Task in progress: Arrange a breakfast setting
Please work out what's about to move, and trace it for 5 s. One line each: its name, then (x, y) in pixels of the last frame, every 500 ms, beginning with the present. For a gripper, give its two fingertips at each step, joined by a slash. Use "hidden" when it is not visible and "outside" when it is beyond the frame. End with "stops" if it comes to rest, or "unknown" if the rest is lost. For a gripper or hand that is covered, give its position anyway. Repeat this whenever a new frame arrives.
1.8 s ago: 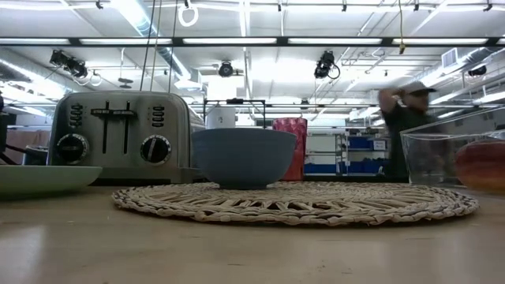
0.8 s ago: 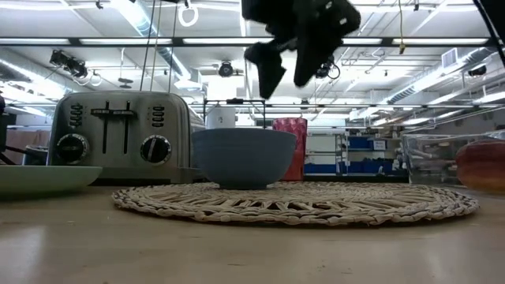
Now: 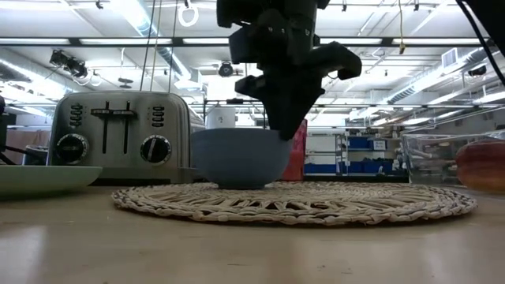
blue bowl: (241, 157) (241, 157) (273, 138) (294, 138) (296, 154) stops
red plastic cup: (290, 149) (290, 149) (290, 149) (290, 149) (290, 149) (290, 149) (290, 149) (290, 149) (291, 149) (312, 127) (343, 112)
robot's right gripper: (285, 130)/(278, 131) (274, 136)/(270, 136) (289, 115)/(288, 115) (335, 127)/(334, 127) (329, 127)/(326, 127) (342, 74)/(324, 83) (290, 56)/(290, 61) (287, 111)/(287, 113) (289, 122)/(289, 122) (304, 102)/(304, 102) (342, 72)/(342, 72)

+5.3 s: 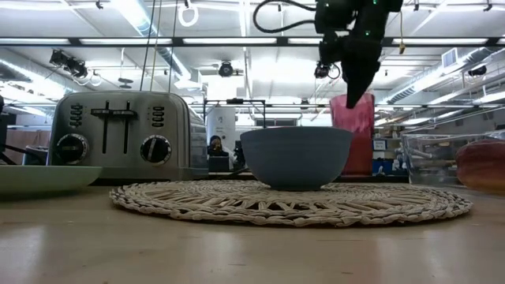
red plastic cup: (353, 134) (343, 144) stops
red apple: (485, 166) (485, 166) (485, 166) (485, 166) (485, 166) (485, 166) (485, 166) (485, 166) (484, 166) (488, 165) (498, 165)
robot's right gripper: (348, 99)/(348, 99) (342, 112)/(342, 112) (342, 106)/(341, 107) (327, 53)/(328, 58) outside/(378, 7) (456, 41)/(463, 53) (458, 113)/(476, 118) (450, 137)/(464, 140) (451, 152)/(465, 153) (454, 153)/(468, 154) (473, 165)/(480, 166)

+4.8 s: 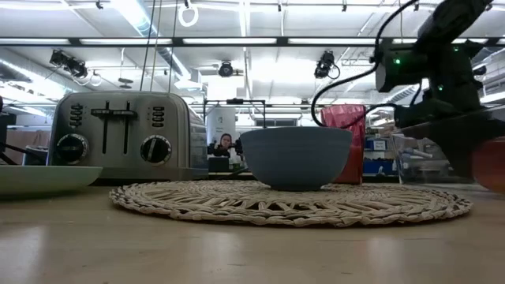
red apple: (497, 165) (498, 165) (499, 165) (497, 165) (495, 165) (475, 161) (452, 138) (409, 97) (348, 52) (283, 35) (232, 71)
robot's right gripper: (471, 167)/(481, 169) (466, 151)/(466, 151) (470, 153)/(482, 154) (486, 153)/(494, 153) (488, 153)/(490, 153) (451, 132)/(452, 132) (439, 116)/(439, 117) (405, 51)/(405, 51) (351, 2)/(351, 3) (279, 7)/(279, 8) (231, 41)/(231, 41)

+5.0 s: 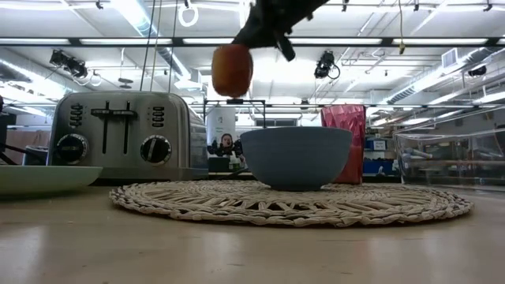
red apple: (232, 71) (220, 127) (220, 140) (220, 153) (220, 161) stops
light green plate: (32, 180) (32, 180) (32, 180) (32, 180) (32, 180) (32, 180) (32, 180) (32, 180) (32, 180) (34, 176) (57, 157)
robot's left gripper: outside outside outside outside outside outside (109, 30)/outside (87, 92)/(116, 79) (47, 161)/(83, 170) (37, 193)/(53, 197) (32, 158)/(33, 158)
robot's right gripper: (231, 41)/(231, 41) (219, 94)/(219, 94) (216, 125)/(216, 125) (212, 125)/(219, 128) (213, 88)/(222, 93) (234, 11)/(240, 18) outside/(267, 8) outside outside outside outside

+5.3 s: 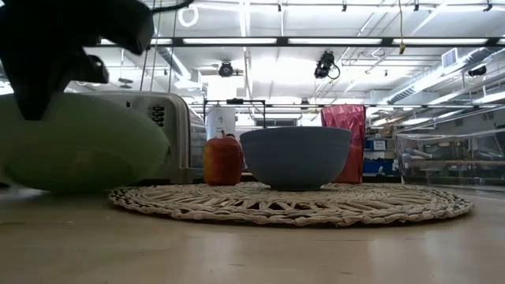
light green plate: (74, 143) (106, 142) (140, 142) (180, 127) (205, 128) (199, 158) (197, 179) stops
robot's left gripper: (39, 120)/(37, 119) (28, 127)/(24, 127) (55, 133)/(49, 133) (76, 130)/(69, 131) (97, 125)/(86, 126) (112, 135)/(76, 138) (142, 99)/(122, 94) (197, 59)/(208, 52) (175, 78)/(186, 76) (173, 84)/(186, 82) (176, 104)/(193, 101)

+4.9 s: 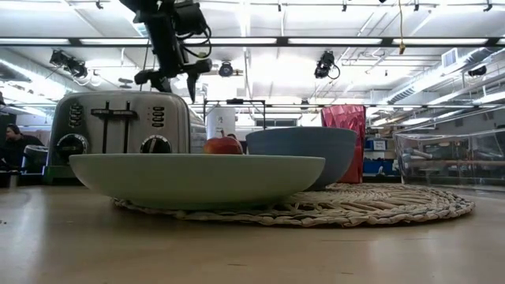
slice of bread: hidden hidden hidden hidden hidden hidden hidden hidden hidden (181, 68) (190, 23)
robot's left gripper: (177, 103)/(194, 99) (180, 106)/(197, 103) (178, 109)/(192, 106) (181, 110)/(194, 108) (178, 111)/(191, 108) (181, 111)/(187, 109) (182, 112)/(187, 111) (181, 112)/(186, 112) (185, 106)/(188, 105) (183, 56)/(185, 56) (194, 14)/(196, 12)

